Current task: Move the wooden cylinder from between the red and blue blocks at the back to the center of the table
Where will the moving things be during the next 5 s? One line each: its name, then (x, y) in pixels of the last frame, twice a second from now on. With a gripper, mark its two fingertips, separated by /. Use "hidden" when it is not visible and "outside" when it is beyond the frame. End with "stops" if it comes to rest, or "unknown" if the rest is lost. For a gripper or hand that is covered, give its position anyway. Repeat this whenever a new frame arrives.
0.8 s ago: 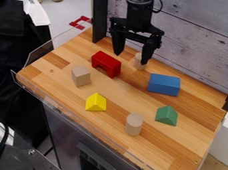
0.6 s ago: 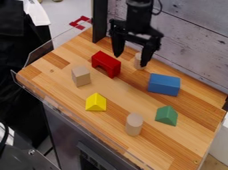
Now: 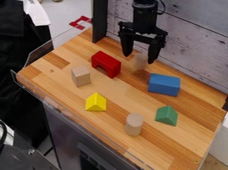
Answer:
wooden cylinder: (141, 61) (141, 61) (141, 61) (138, 61) (134, 59) (130, 60) (125, 66) (121, 73) (120, 81) (118, 89) (118, 89)
red arch block: (106, 64) (106, 64) (106, 64) (106, 64) (106, 64) (106, 64) (103, 67) (99, 69) (99, 69) (99, 69) (98, 67)
black robot gripper: (126, 56)/(150, 64) (129, 56)/(152, 63) (131, 56)/(152, 62) (127, 60)/(147, 66) (123, 64)/(140, 68) (122, 65)/(137, 68) (116, 71)/(133, 75) (111, 78)/(128, 83) (110, 86)/(128, 90) (109, 93)/(127, 97) (105, 80)/(127, 86)

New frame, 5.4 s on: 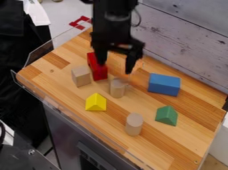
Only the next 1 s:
black robot gripper: (102, 65)/(128, 74) (107, 67)/(135, 76) (113, 69)/(142, 79)

